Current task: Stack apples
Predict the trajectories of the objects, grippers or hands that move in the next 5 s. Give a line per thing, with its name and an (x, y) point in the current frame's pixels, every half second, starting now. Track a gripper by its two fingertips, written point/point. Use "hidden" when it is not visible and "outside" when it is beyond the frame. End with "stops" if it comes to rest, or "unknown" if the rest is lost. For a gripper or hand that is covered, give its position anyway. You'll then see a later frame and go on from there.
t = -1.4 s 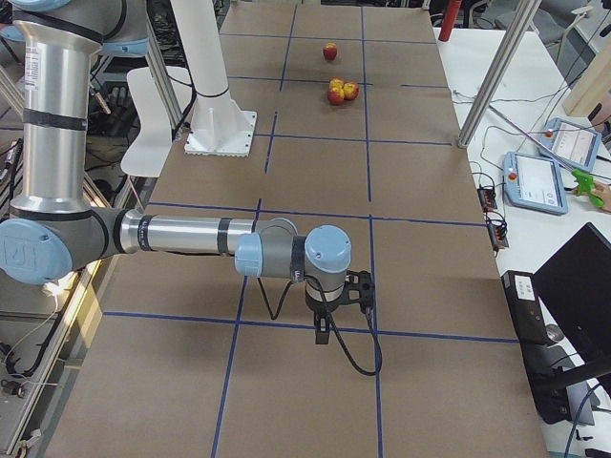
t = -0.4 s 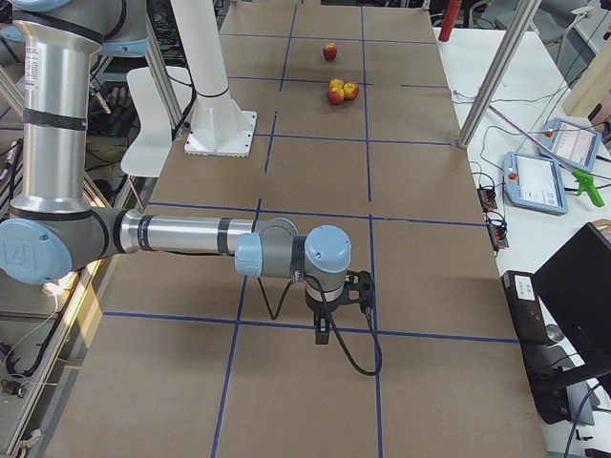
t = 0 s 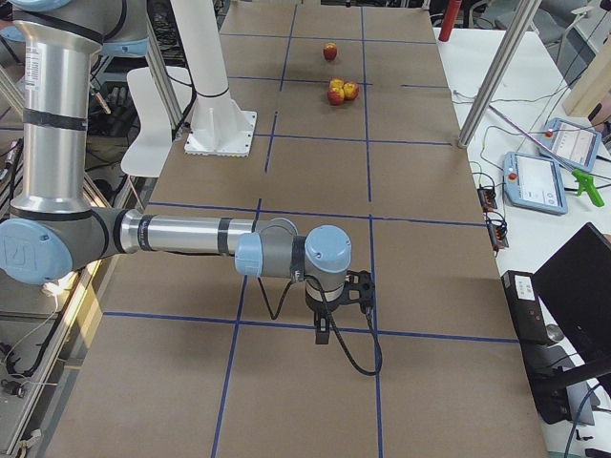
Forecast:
red apple: (329, 52) (329, 52) (329, 52) (329, 52) (329, 52) (329, 52) (329, 52) (337, 62) (344, 72) (342, 77) (341, 78)
right gripper: outside outside outside (334, 53)/(333, 45) (332, 55)/(331, 48) (330, 55)/(330, 48) (329, 55)/(329, 48) (338, 66)/(337, 59) (346, 77)/(345, 69) (345, 82)/(343, 74) (345, 83)/(342, 74)

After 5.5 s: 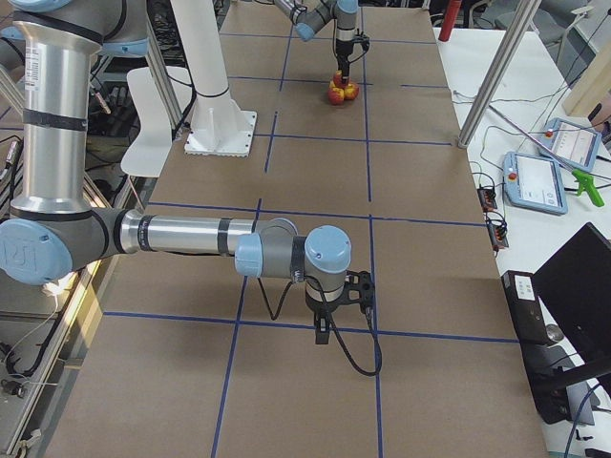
right gripper: (345, 84)/(342, 74) (351, 68)/(349, 60) outside outside outside outside outside outside outside outside outside

